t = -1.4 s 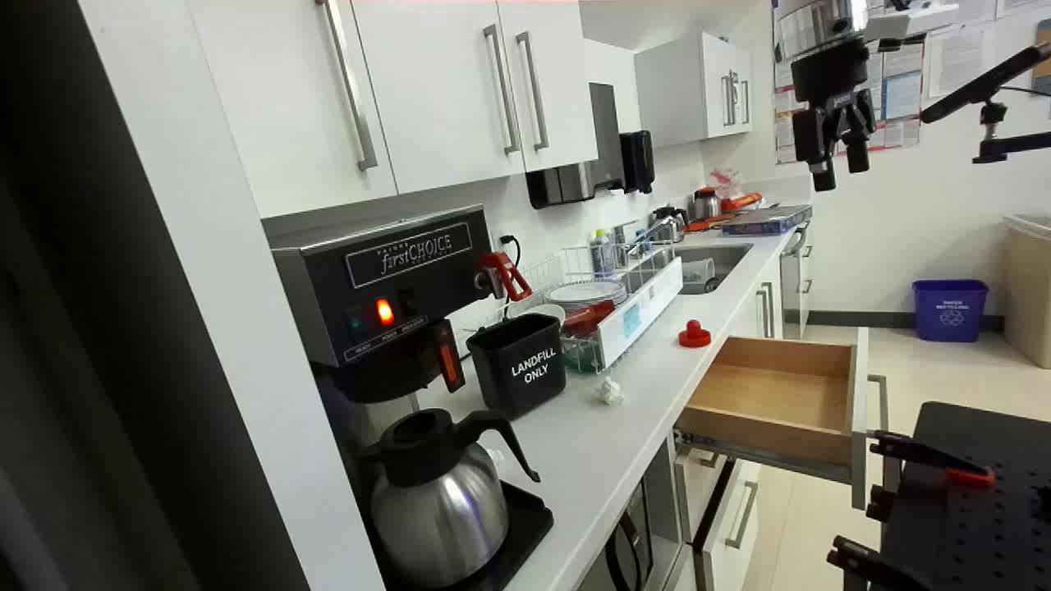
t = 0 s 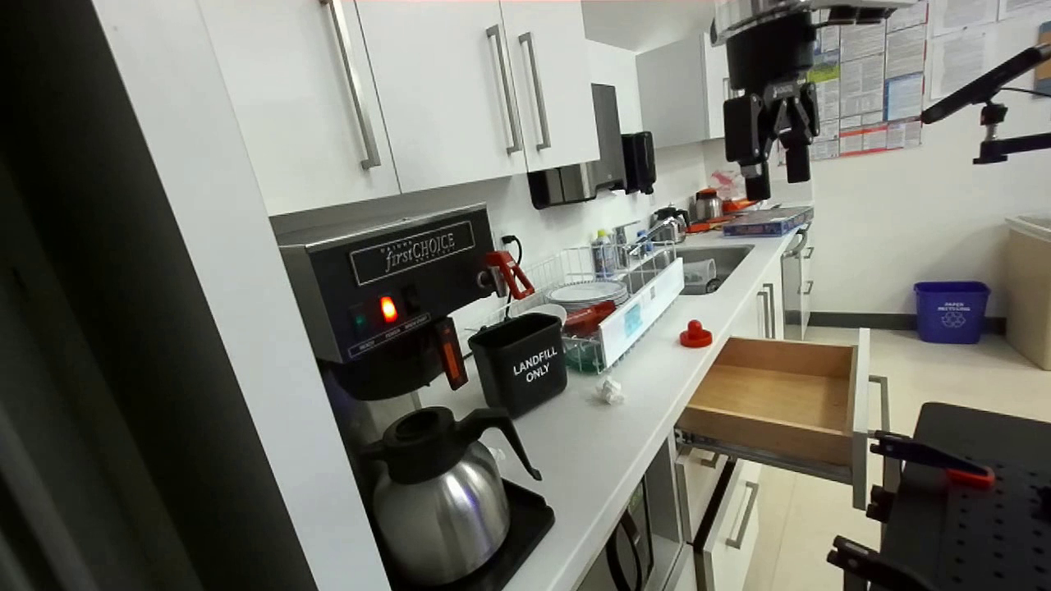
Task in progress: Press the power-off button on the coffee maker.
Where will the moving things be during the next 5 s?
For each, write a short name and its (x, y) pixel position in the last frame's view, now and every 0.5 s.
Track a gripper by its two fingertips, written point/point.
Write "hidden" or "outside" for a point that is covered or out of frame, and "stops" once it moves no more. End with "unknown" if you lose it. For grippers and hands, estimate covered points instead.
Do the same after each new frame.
gripper: (795, 184)/(760, 200) (781, 182)/(754, 200) (733, 205)/(703, 216) (625, 213)/(583, 226) (613, 213)/(570, 225) (531, 243)/(492, 254) (480, 275)/(478, 275) (467, 292)/(466, 292) (467, 299)/(466, 300) (455, 299)/(454, 299) (431, 309)/(430, 309)

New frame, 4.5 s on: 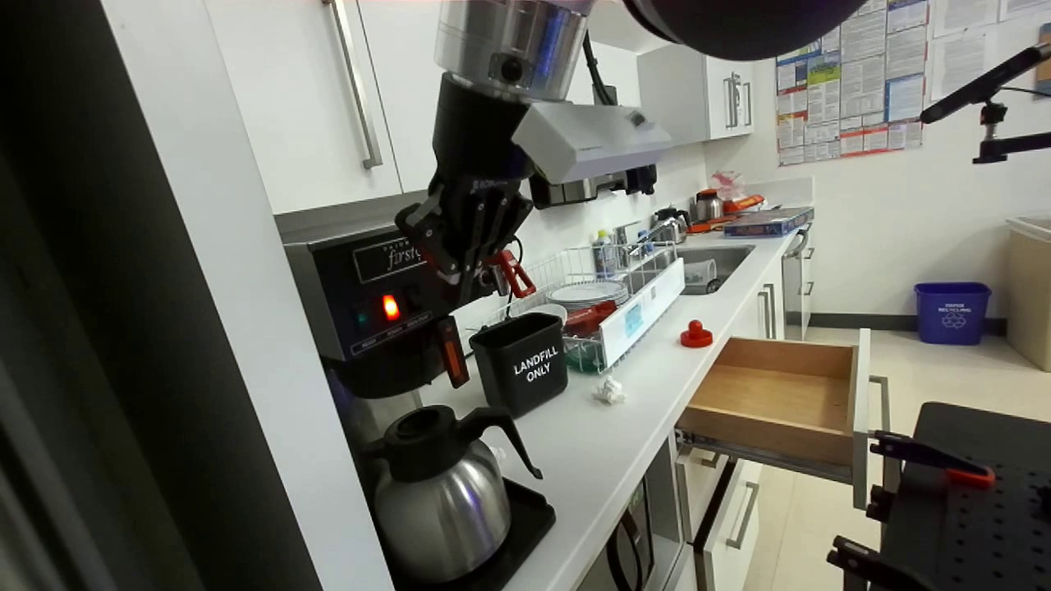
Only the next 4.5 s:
gripper: (454, 298)/(452, 299) (430, 309)/(429, 310) (414, 309)/(413, 309) (406, 314)/(405, 314) (402, 316)/(401, 316) (401, 318)/(400, 319) (399, 320)/(398, 321) (392, 313)/(391, 313) (463, 242)/(462, 242) (492, 221)/(491, 221)

